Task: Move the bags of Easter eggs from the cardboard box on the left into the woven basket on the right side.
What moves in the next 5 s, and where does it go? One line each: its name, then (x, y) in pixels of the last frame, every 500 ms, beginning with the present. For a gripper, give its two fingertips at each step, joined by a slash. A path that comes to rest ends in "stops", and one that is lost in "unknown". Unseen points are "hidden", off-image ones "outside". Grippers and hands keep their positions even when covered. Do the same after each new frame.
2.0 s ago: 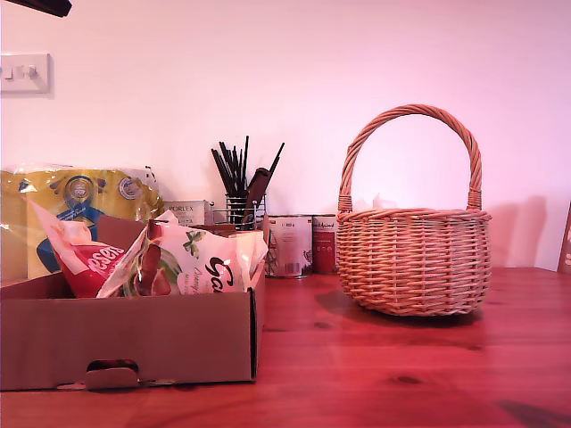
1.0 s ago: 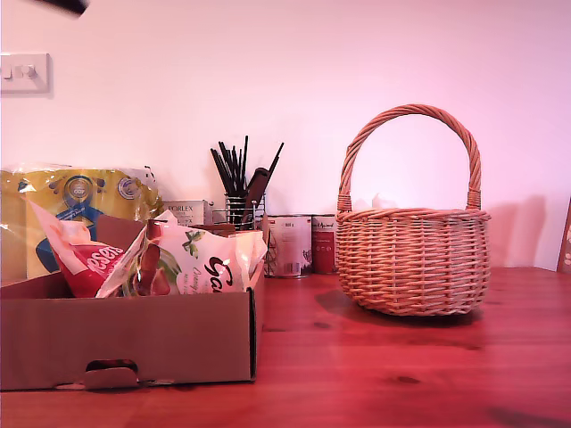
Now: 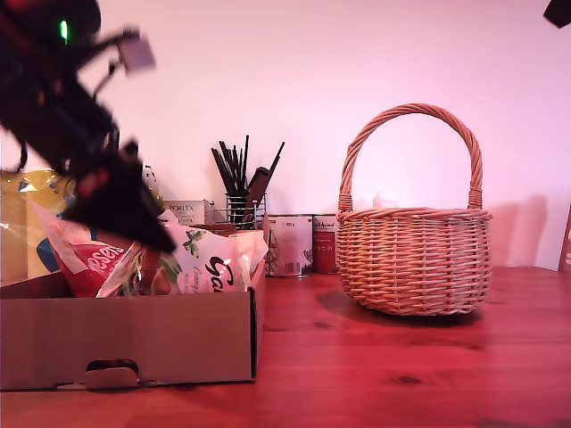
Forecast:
white Galaxy chocolate egg bag: (177, 271) (177, 271) (178, 270) (171, 242) (230, 150) (327, 125) (391, 132) hidden hidden hidden hidden
left gripper: (171, 252)/(176, 241) (179, 293)/(182, 270) (187, 292)/(186, 281) (185, 243)/(186, 234) (233, 146)/(236, 140) (325, 126)/(328, 118) (393, 144)/(398, 136) (408, 165)/(413, 157) (416, 162)/(415, 154) (312, 120)/(314, 112) (237, 85)/(242, 77)
right gripper: (558, 28)/(544, 15) (556, 32)/(541, 20) (556, 33)/(541, 21) (556, 33)/(541, 21) (556, 34)/(541, 21) (560, 28)/(545, 15) (563, 22)/(548, 10) (562, 22)/(547, 9) (558, 25)/(544, 14) (484, 112)/(477, 105) (438, 170)/(435, 163)

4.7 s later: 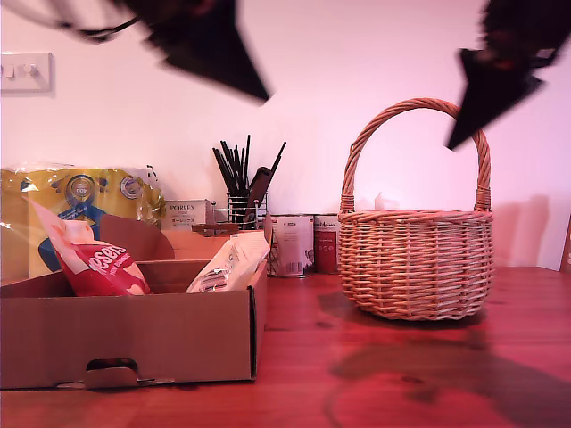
woven wicker basket: (417, 229) (415, 229) (413, 228) (414, 228) (416, 228) (424, 226) (432, 198) (436, 216) (440, 234) stops
left gripper: (265, 102)/(269, 95) (218, 74)/(224, 66) (172, 47)/(179, 37) (165, 37)/(174, 27) (169, 33)/(178, 22) (171, 29)/(179, 18) (175, 21)/(184, 10) (178, 14)/(186, 5) (181, 7)/(188, 1) (183, 2)/(190, 0) (177, 7)/(185, 0)
right gripper: (451, 150)/(447, 144) (430, 183)/(427, 176) (409, 215)/(407, 208) (409, 233)/(407, 223) (415, 246)/(412, 234) (421, 255)/(418, 243) (427, 225)/(426, 215) (436, 248)/(434, 238) (445, 272)/(442, 260) (451, 223)/(445, 213) (472, 95)/(452, 88)

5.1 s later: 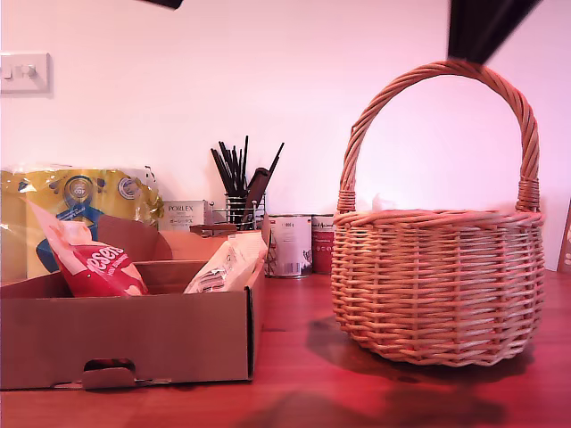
cream-coloured candy bag: (227, 275) (227, 275) (227, 275) (227, 275) (227, 275) (229, 279) (231, 287) (229, 258) (258, 174) (396, 89) (434, 115)
left gripper: (176, 9)/(183, 0) (193, 107)/(197, 99) (208, 195)/(211, 187) (220, 236)/(224, 228) (231, 253)/(235, 241) (236, 282)/(240, 264) (236, 316)/(242, 302) (231, 278)/(236, 271) (255, 184)/(258, 176) (392, 93)/(396, 86) (435, 124)/(440, 115)

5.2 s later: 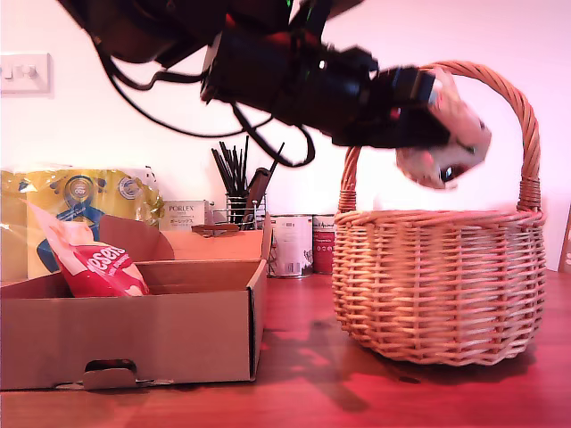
red Maltesers bag: (95, 266) (95, 266) (95, 266) (95, 266) (95, 266) (95, 266) (95, 266) (98, 265) (114, 263) (132, 258) (151, 251)
left gripper: (445, 144)/(450, 136) (459, 136)/(462, 126) (423, 110)/(424, 100) (317, 64)/(323, 56) (208, 93)/(214, 84) (113, 146)/(117, 137) (31, 181)/(70, 168) (33, 228)/(90, 202) (72, 251)/(131, 226) (99, 260)/(159, 241) (117, 263)/(173, 252)

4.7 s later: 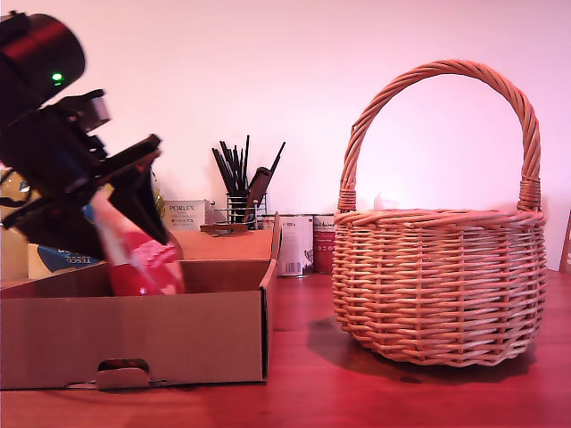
red Maltesers bag: (141, 255) (158, 249) (174, 243) (211, 183) (341, 119) (404, 113) (421, 131) (430, 163) (419, 184) (403, 187) (403, 187)
left gripper: (107, 259)/(167, 244) (124, 265)/(177, 257) (141, 270)/(187, 270) (176, 197)/(212, 190) (309, 137)/(345, 108) (388, 137)/(418, 104) (414, 156)/(443, 124) (408, 163)/(452, 126) (353, 148)/(399, 118) (277, 120)/(315, 107) (222, 159)/(272, 141)

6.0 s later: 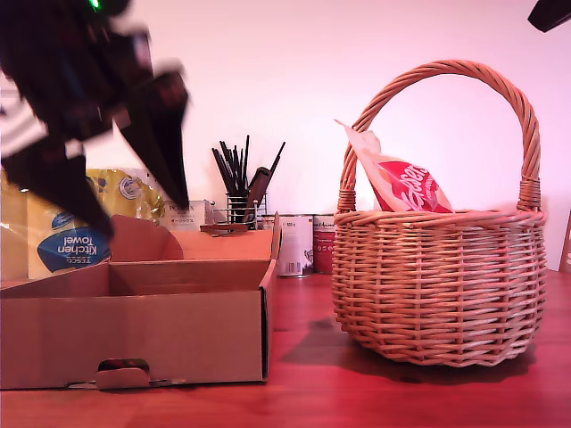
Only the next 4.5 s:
green and blue candy bag: hidden hidden hidden hidden hidden hidden hidden hidden (114, 326) (120, 292)
left gripper: (112, 235)/(186, 209) (109, 276)/(188, 262) (106, 310)/(189, 307) (103, 322)/(185, 324) (99, 335)/(181, 340) (99, 338)/(166, 344) (105, 343)/(160, 349) (112, 345)/(155, 350) (123, 328)/(133, 329) (134, 287)/(145, 289)
right gripper: (543, 32)/(528, 20) (536, 26)/(521, 13) (529, 20)/(515, 7) (524, 16)/(511, 4) (519, 12)/(507, 1) (518, 11)/(506, 0) (518, 11)/(506, 0) (517, 10)/(505, 0) (517, 10)/(505, 0) (523, 14)/(509, 2)

